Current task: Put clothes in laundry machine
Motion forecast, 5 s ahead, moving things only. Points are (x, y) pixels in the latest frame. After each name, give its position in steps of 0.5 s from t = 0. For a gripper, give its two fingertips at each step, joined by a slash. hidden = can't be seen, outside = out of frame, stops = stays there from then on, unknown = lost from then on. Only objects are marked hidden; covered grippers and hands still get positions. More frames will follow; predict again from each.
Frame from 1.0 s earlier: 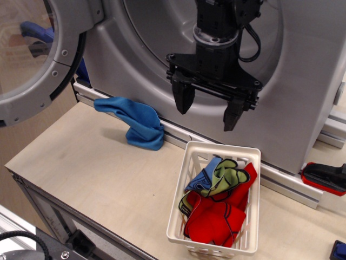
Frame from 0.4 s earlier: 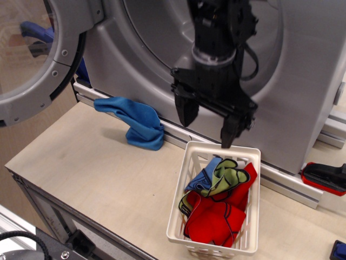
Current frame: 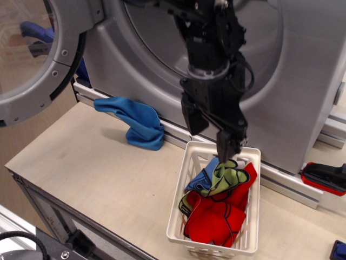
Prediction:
red cloth with black trim: (219, 211) (219, 211) (217, 212) (219, 212) (218, 211) (217, 191) (199, 141) (190, 94) (189, 64) (197, 61) (201, 60)
green cloth with black trim: (224, 179) (224, 180) (221, 185) (218, 188) (215, 184) (219, 156) (206, 103) (197, 57) (197, 31) (203, 34) (204, 36)
small green cloth with black trim: (193, 201) (193, 201) (195, 200) (200, 196) (201, 193) (200, 168) (187, 118) (181, 74) (181, 48) (185, 46) (187, 49)
small blue cloth with black trim: (204, 177) (204, 178) (201, 183) (202, 182) (202, 181) (198, 153) (183, 105) (176, 57) (177, 29) (184, 25) (187, 25)
black robot gripper: (195, 135)/(224, 162) (199, 162)/(226, 195) (204, 183)/(228, 211) (206, 185)/(227, 209) (211, 184)/(219, 196) (213, 139)/(222, 146) (198, 84)/(208, 89) (188, 37)/(197, 42) (186, 10)/(195, 15) (196, 11)/(205, 16) (199, 14)/(208, 19)

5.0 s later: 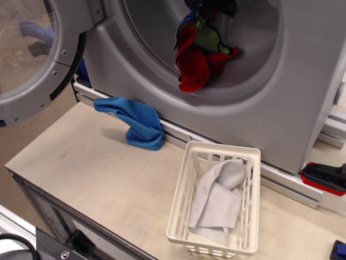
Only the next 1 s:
red cloth with black trim: (201, 60) (200, 67) (189, 72)
green cloth with black trim: (204, 36) (200, 39) (165, 55)
small green cloth with black trim: (187, 49) (187, 58) (166, 105)
small blue cloth with black trim: (187, 25) (180, 33) (142, 44)
black robot gripper: (199, 14)/(208, 19) (186, 22)/(215, 36) (163, 43)/(201, 65)

